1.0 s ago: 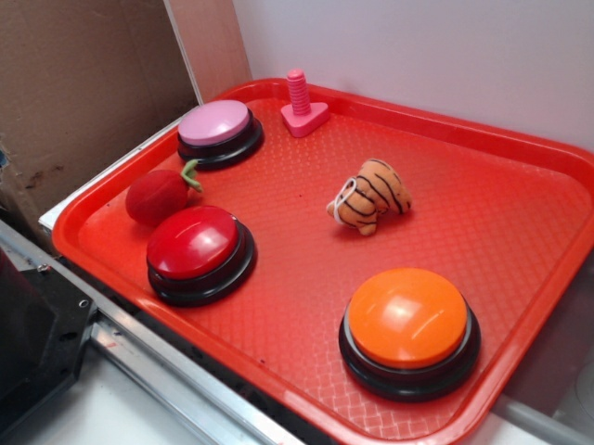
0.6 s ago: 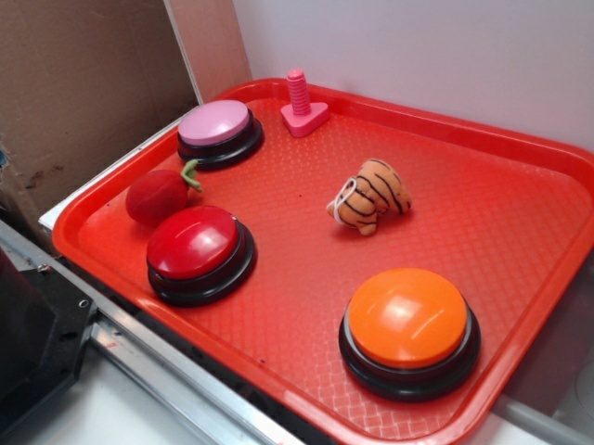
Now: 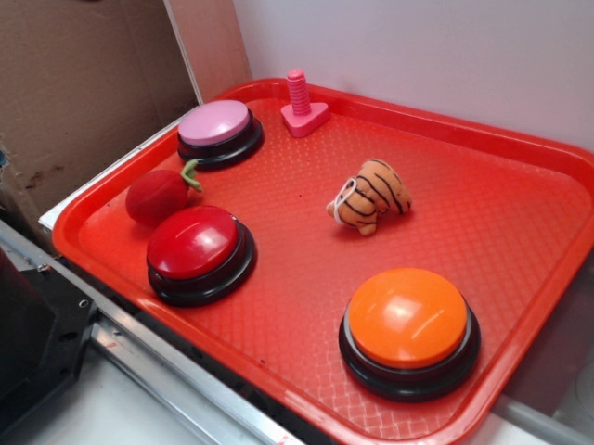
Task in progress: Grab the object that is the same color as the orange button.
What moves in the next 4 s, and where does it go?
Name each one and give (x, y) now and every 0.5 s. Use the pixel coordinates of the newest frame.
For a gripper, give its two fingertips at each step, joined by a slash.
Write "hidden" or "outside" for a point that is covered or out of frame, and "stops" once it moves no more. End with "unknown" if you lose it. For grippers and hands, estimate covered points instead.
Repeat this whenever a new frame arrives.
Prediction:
orange striped plush tiger: (369, 197) (369, 197) (369, 197) (369, 197) (369, 197) (368, 198) (348, 192) (301, 146) (251, 66)
robot's right gripper: outside outside (304, 64)/(330, 95) (345, 133)/(370, 174) (375, 135)/(395, 171) (389, 164)/(396, 199) (351, 175)/(357, 199) (312, 141)/(320, 155) outside

